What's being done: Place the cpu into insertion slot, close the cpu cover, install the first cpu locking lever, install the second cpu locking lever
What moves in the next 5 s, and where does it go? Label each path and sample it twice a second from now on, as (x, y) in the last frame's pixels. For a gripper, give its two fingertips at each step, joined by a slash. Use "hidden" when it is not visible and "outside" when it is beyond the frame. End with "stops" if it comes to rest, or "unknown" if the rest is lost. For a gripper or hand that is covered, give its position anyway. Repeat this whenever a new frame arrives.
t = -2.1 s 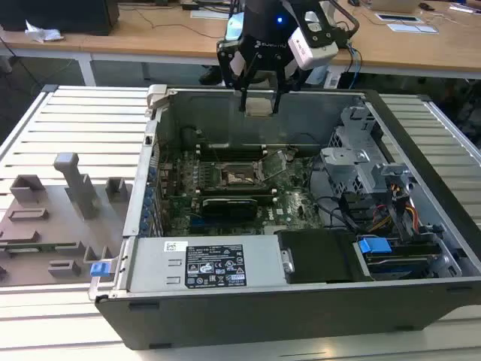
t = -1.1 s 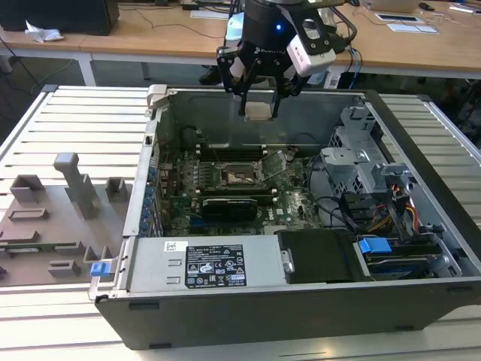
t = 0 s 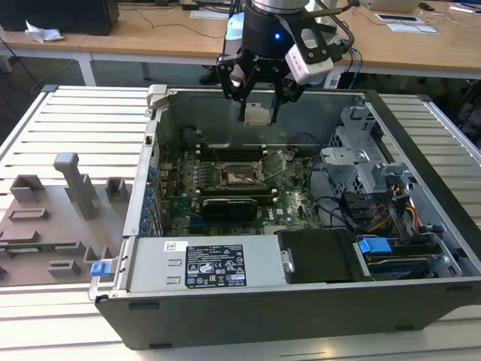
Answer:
silver cpu chip: (257, 117) (257, 118) (257, 120) (256, 121) (256, 123) (256, 125) (256, 128) (255, 130) (255, 132) stops
gripper: (270, 122)/(243, 120) (269, 123)/(243, 121) (269, 123)/(243, 122) (269, 126)/(243, 125) (269, 128)/(243, 127) (268, 129)/(243, 128) (268, 131)/(242, 131) (268, 134)/(242, 133) (267, 136)/(242, 135) stops

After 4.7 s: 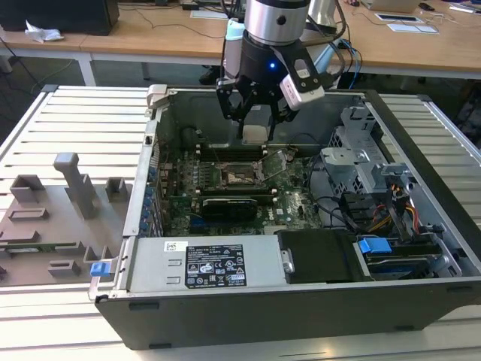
silver cpu chip: (255, 135) (254, 135) (254, 137) (253, 140) (253, 144) (252, 146) (252, 149) (252, 151) (251, 153) stops
gripper: (267, 139)/(242, 138) (266, 138)/(241, 138) (265, 141)/(241, 140) (265, 144)/(240, 143) (264, 147)/(240, 146) (264, 149)/(240, 148) (263, 151)/(240, 151) (263, 155)/(240, 154) (262, 158)/(239, 157) stops

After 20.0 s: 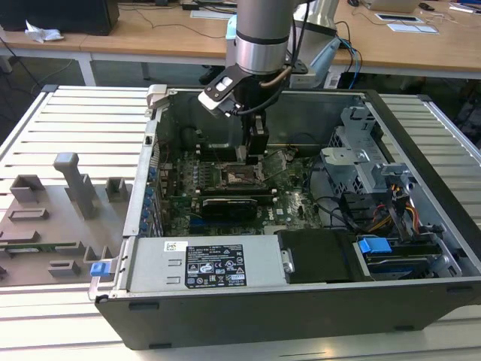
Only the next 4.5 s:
silver cpu chip: (247, 153) (247, 154) (247, 155) (247, 156) (247, 157) (246, 159) (245, 162) (244, 164) (243, 167) (242, 169)
gripper: (251, 164)/(248, 149) (251, 165)/(248, 150) (251, 166)/(248, 151) (250, 168)/(247, 153) (250, 169)/(247, 154) (250, 170)/(247, 155) (250, 173)/(247, 158) (246, 175)/(243, 160) (245, 178)/(242, 163) (244, 180)/(242, 165)

